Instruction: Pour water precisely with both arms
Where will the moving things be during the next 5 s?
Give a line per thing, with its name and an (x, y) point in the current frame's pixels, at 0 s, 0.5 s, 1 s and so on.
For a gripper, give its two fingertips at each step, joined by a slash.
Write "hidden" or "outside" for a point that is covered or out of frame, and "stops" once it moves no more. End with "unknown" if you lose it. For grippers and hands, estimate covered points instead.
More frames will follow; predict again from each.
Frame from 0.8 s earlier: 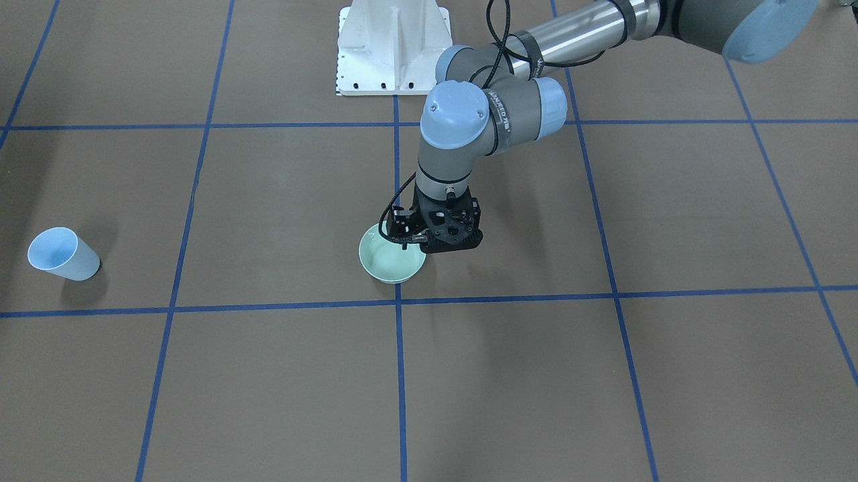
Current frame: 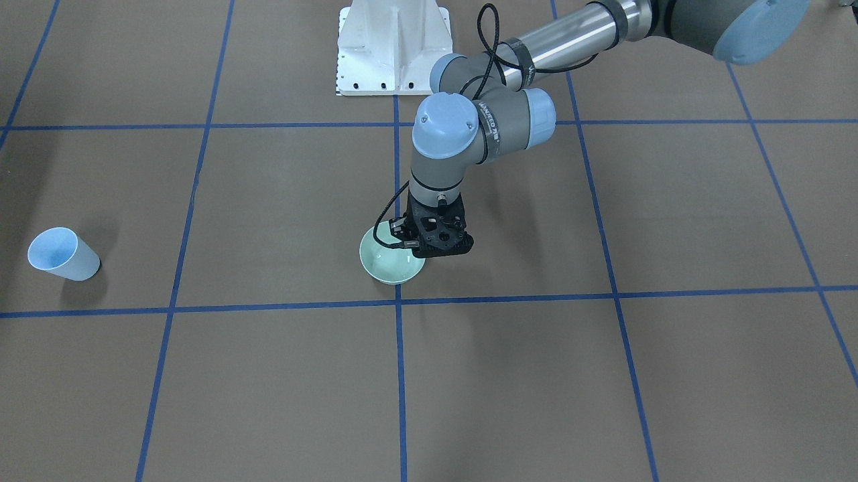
pale green bowl: (393, 253) (404, 257) (448, 258) (558, 252) (658, 245) (680, 234) (702, 223) (711, 219) stops
robot's left gripper: (427, 246)/(420, 247) (424, 247)/(423, 247) (477, 256)/(476, 256) (603, 259)/(602, 259) (697, 246)/(697, 246) (732, 219)/(731, 219) (740, 219)/(739, 219) (748, 225)/(733, 220) (787, 230)/(744, 218) (847, 226)/(801, 212) outside

